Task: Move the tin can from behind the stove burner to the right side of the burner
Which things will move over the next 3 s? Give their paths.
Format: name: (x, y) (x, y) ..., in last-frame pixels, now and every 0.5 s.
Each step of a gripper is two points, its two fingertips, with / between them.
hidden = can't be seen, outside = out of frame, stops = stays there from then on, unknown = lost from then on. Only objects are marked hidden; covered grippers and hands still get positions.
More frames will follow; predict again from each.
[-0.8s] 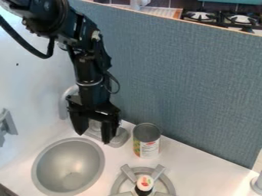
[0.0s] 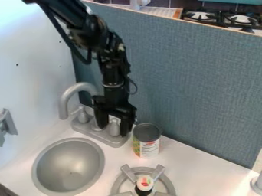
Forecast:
tin can: (147, 141) (147, 141) (147, 141) (147, 141) (159, 146) (175, 153) (190, 160)
black robot gripper: (102, 128)/(124, 136) (112, 130)/(132, 137) (121, 131)/(141, 138) (126, 134)/(147, 140) (141, 144)/(162, 150) (160, 155)/(181, 161) (178, 167)/(200, 173)

